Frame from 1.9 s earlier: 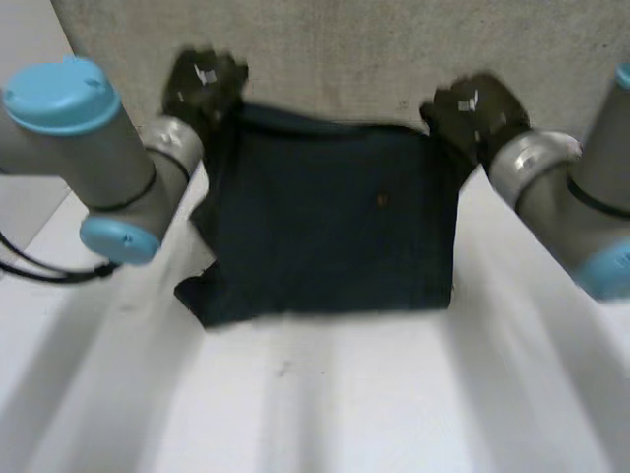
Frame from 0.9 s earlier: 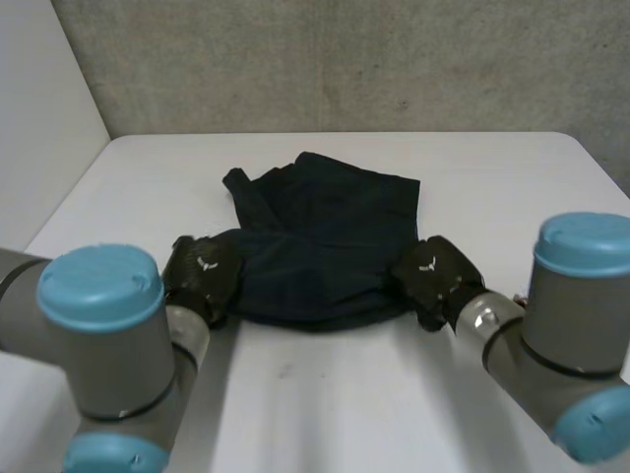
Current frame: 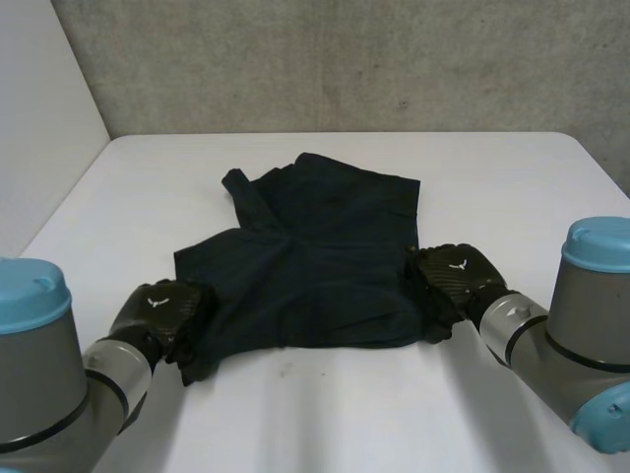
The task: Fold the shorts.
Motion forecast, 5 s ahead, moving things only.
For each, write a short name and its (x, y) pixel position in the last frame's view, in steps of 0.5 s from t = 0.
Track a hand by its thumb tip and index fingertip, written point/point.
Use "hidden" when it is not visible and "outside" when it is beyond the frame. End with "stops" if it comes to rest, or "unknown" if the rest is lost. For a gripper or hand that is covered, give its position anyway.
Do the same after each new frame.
dark navy shorts: (310, 268) (318, 277) (326, 286) (335, 296) (340, 34) (315, 209) (310, 321) (310, 337) (310, 336) (309, 333) (307, 329)
left robot hand: (200, 343)/(213, 309) (211, 331)/(223, 301) (222, 319)/(233, 292) (232, 307)/(243, 283) outside (219, 310)/(229, 281) (209, 397)/(218, 365) (241, 271)/(264, 227) (273, 244)/(287, 218) (245, 268)/(257, 243) (207, 293)/(223, 261)
right robot hand: (423, 315)/(409, 274) (431, 316)/(416, 280) (438, 317)/(422, 286) (445, 317)/(428, 292) outside (418, 278)/(405, 249) (440, 383)/(423, 356) (445, 396)/(429, 367) stops

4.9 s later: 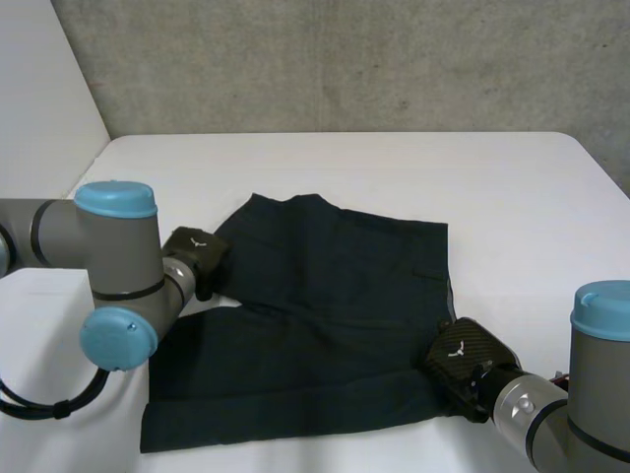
dark navy shorts: (307, 329) (307, 329) (307, 329) (345, 352) (357, 312) (366, 275) (366, 275) (420, 286) (377, 292) (366, 294) (365, 298)
left robot hand: (212, 289)/(225, 261) (189, 310)/(214, 260) (197, 426)/(215, 386) (204, 409)/(219, 372) (248, 289)/(264, 250) (285, 219)/(299, 169) (250, 299)/(263, 210) (237, 281)/(252, 192) (240, 234)/(255, 136) (319, 232)/(346, 158) (335, 303)/(354, 240)
right robot hand: (443, 396)/(425, 367) (443, 391)/(426, 362) (446, 389)/(429, 359) (483, 421)/(465, 392) (471, 315)/(456, 280) (460, 236)/(448, 193) (462, 340)/(446, 291) (544, 276)/(526, 248) (359, 331)/(315, 290) (409, 297)/(373, 216) (426, 310)/(400, 241)

